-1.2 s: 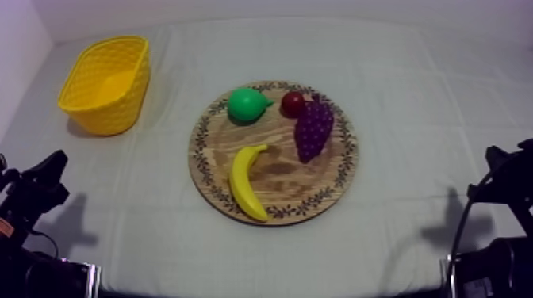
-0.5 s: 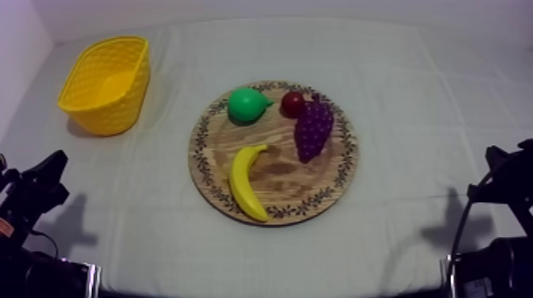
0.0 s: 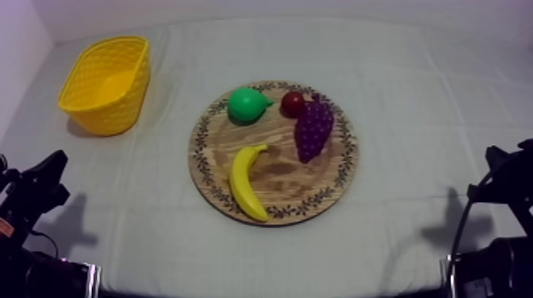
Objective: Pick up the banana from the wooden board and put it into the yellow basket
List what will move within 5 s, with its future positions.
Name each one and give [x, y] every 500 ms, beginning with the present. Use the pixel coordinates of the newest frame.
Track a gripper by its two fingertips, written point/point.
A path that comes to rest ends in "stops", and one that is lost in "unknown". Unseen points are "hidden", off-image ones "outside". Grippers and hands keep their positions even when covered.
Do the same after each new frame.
robot's left gripper: [66, 155]/[66, 155] [64, 151]/[64, 151] [64, 105]/[65, 105] [118, 62]/[118, 62] [202, 93]/[203, 94] [219, 128]/[221, 128] [208, 133]/[211, 133] [191, 145]/[218, 143] [187, 154]/[238, 150] [201, 164]/[249, 167] [215, 171]/[258, 179]

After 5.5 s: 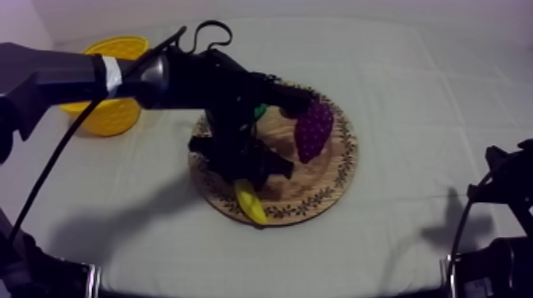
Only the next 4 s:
yellow banana: [246, 185] [243, 160] [195, 85] [134, 46] [108, 71] [109, 83] [108, 90] stops
robot's left gripper: [229, 174]/[258, 185] [236, 168]/[256, 178] [188, 70]/[209, 76] [104, 47]/[122, 48] [90, 78]/[107, 76] [102, 83]/[122, 82] [112, 76]/[115, 76] [81, 97]/[82, 97] [63, 158]/[63, 158]

